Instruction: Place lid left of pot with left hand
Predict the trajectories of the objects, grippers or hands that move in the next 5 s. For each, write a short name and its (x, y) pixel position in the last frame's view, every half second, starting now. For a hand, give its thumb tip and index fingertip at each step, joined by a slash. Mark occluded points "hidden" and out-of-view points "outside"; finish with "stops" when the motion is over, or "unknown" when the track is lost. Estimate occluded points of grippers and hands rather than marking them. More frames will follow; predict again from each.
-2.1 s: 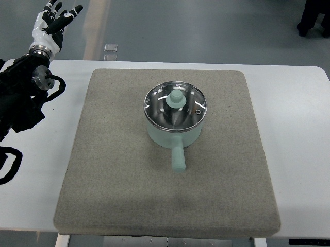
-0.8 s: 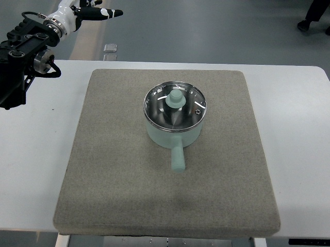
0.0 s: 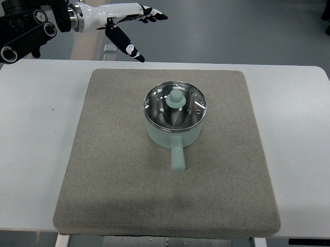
black and white robot hand: (143, 61)/(167, 18) (149, 83)/(192, 47) (147, 100)/(192, 72) (141, 96)/(187, 76) (138, 96)/(185, 83) (151, 102)/(197, 91) (151, 104)/(197, 92) (150, 105)/(195, 94) (148, 106)/(194, 95) (148, 106)/(194, 95) (150, 106)/(196, 94)

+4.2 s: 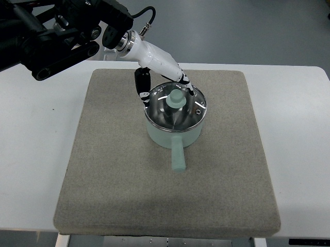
glass lid with mint green knob: (175, 106) (175, 106) (175, 106) (175, 106) (175, 106) (175, 106) (175, 106) (174, 106) (175, 106) (176, 102) (173, 97)
black and white robot hand: (147, 107)/(193, 95) (149, 106)/(195, 95) (151, 105)/(197, 94) (154, 105)/(198, 93) (158, 104)/(193, 96) (162, 103)/(187, 100) (166, 102)/(184, 101) (168, 100)/(183, 101) (170, 99)/(184, 100) (171, 95)/(185, 96) (169, 90)/(183, 90)

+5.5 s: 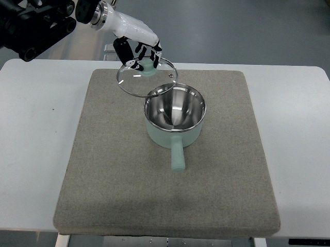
glass lid with mint green knob: (147, 77) (134, 85) (120, 92) (106, 100) (107, 104) (105, 106) (103, 105) (104, 105) (106, 107) stops
black and white robot hand: (142, 69)/(155, 67) (129, 78)/(141, 75) (115, 86)/(127, 84) (102, 94)/(113, 92) (103, 98)/(114, 96) (101, 100)/(113, 97) (98, 100)/(109, 96) (99, 101)/(110, 98) (100, 102)/(111, 99) (100, 102)/(112, 99) (102, 97)/(117, 90)

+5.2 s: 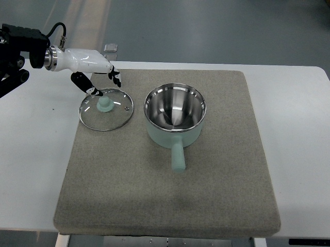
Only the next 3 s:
black and white robot hand: (102, 95)/(120, 86) (114, 71)/(132, 56) (106, 33)/(112, 9) (99, 22)/(90, 2) (98, 19)/(83, 2) (100, 19)/(80, 5) (101, 19)/(77, 8)

